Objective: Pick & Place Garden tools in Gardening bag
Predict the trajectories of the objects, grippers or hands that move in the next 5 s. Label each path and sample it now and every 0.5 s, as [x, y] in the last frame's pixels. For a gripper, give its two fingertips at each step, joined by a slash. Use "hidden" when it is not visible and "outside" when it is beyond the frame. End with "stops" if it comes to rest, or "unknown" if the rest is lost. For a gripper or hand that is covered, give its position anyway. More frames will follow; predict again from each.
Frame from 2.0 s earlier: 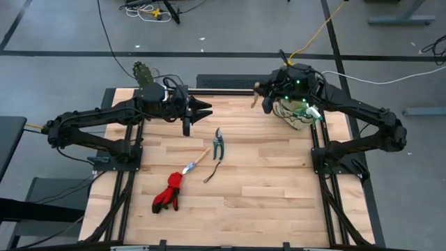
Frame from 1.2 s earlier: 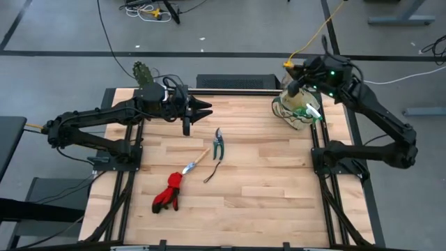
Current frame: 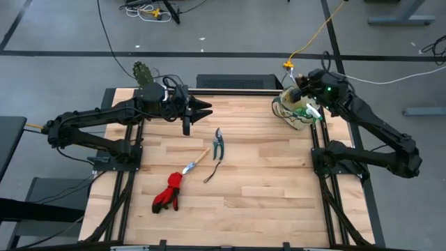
wooden-handled garden tool: [295, 91] [293, 98] [293, 101] [293, 102] [293, 103] [293, 104] [293, 105] [293, 105] hidden hidden hidden
robot's right gripper: [295, 78]/[298, 77] [294, 84]/[296, 83] [293, 89]/[295, 89] [292, 91]/[295, 90] [291, 91]/[297, 90] [289, 91]/[297, 90] [280, 88]/[287, 85] [282, 81]/[288, 76] [273, 97]/[277, 89] [264, 116]/[266, 107] [262, 127]/[263, 117]

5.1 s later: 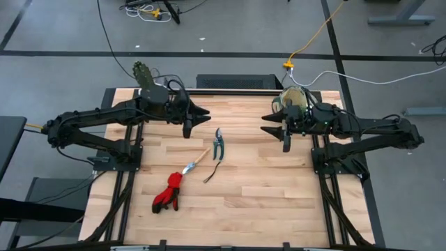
robot's left gripper: [209, 114]/[211, 119] [206, 125]/[207, 130] [202, 132]/[204, 137] [203, 143]/[205, 148] [203, 147]/[206, 151] [201, 142]/[204, 146] [200, 145]/[206, 153] [199, 154]/[204, 160] stops

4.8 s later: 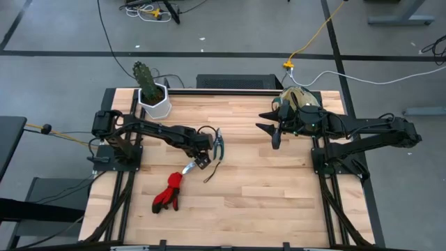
wooden-handled metal trowel: [195, 162] [195, 162] [195, 161] [194, 161] [194, 161] [197, 159] [207, 155] [210, 146] [205, 136] [193, 132] [181, 132]
robot's left gripper: [196, 153]/[202, 159] [195, 156]/[200, 163] [195, 158]/[199, 163] [196, 159]/[199, 162] [196, 160]/[198, 163] [198, 161]/[200, 163] [212, 156]/[213, 158] [214, 144]/[215, 147] [206, 133]/[208, 137] [193, 129]/[194, 133] [181, 129]/[181, 133]

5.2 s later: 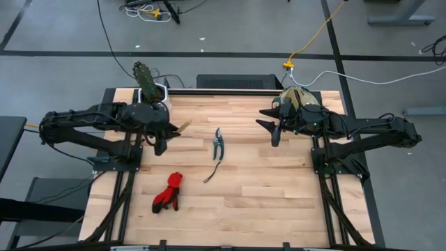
wooden-handled metal trowel: [176, 132] [187, 126] [200, 122] [216, 120] [219, 119] stops
robot's left gripper: [179, 131]/[180, 134] [188, 128]/[188, 132] [204, 124]/[205, 127] [219, 120]/[219, 123] [221, 118]/[222, 121] stops
robot's right gripper: [256, 120]/[259, 112] [256, 119]/[259, 111] [256, 119]/[259, 111] [256, 119]/[259, 110] [256, 118]/[259, 111] [256, 114]/[259, 107] [250, 113]/[254, 103] [237, 113]/[241, 102] [236, 111]/[239, 100] [237, 109]/[239, 98] [236, 106]/[239, 94]

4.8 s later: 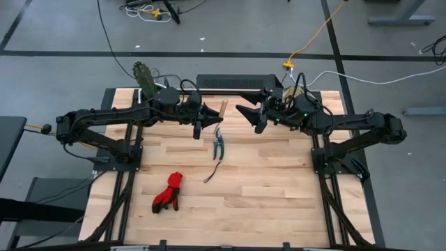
robot's right gripper: [236, 106]/[239, 94] [235, 108]/[238, 96] [224, 112]/[227, 101] [221, 110]/[223, 100] [220, 108]/[222, 98] [219, 110]/[221, 101] [220, 109]/[221, 103] [220, 111]/[220, 104] [220, 113]/[220, 105] stops

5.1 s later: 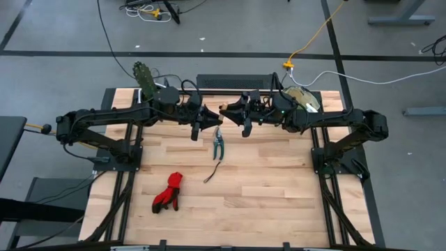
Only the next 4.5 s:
wooden-handled metal trowel: [220, 120] [220, 120] [220, 120] [220, 121] [223, 121] [240, 111] [256, 101] [270, 96] [281, 93] [293, 85]
robot's left gripper: [222, 119]/[222, 122] [222, 118]/[222, 122] [222, 112]/[223, 119] [221, 111]/[223, 121] [210, 104]/[211, 113] stops
robot's right gripper: [220, 111]/[220, 108] [220, 111]/[220, 109] [220, 112]/[220, 109] [219, 113]/[220, 110] [220, 113]/[220, 111] [232, 104]/[232, 101] [254, 92]/[255, 89] [267, 89]/[269, 87] [279, 83]/[281, 81] [295, 73]/[298, 72]

